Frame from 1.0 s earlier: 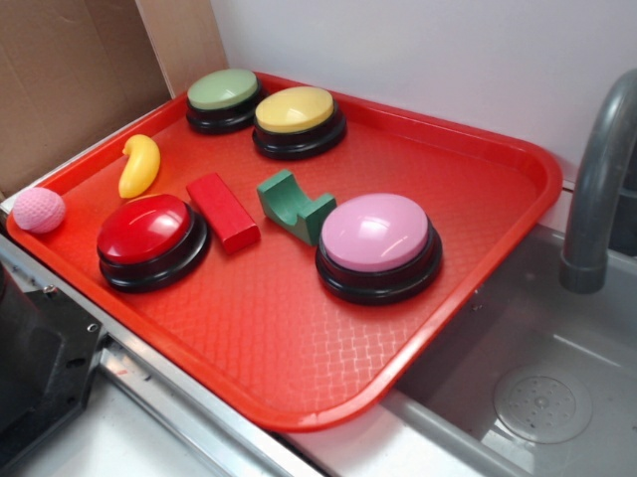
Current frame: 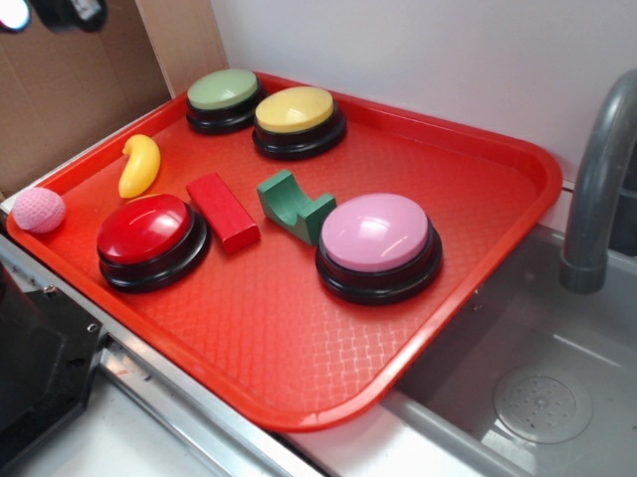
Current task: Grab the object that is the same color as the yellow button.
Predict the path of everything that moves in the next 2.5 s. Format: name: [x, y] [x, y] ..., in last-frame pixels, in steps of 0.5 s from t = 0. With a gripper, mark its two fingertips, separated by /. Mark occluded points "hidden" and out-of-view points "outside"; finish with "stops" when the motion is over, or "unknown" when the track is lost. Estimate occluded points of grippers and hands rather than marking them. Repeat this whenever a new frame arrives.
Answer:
yellow rubber duck: [139, 166] [139, 166] [139, 166] [136, 169] [133, 164] [148, 104]
robot's right gripper: [26, 28]/[90, 27] [72, 98]/[136, 94] [105, 148]/[165, 139] [123, 175]/[169, 164] [130, 175]/[167, 168] [145, 104]/[183, 100]

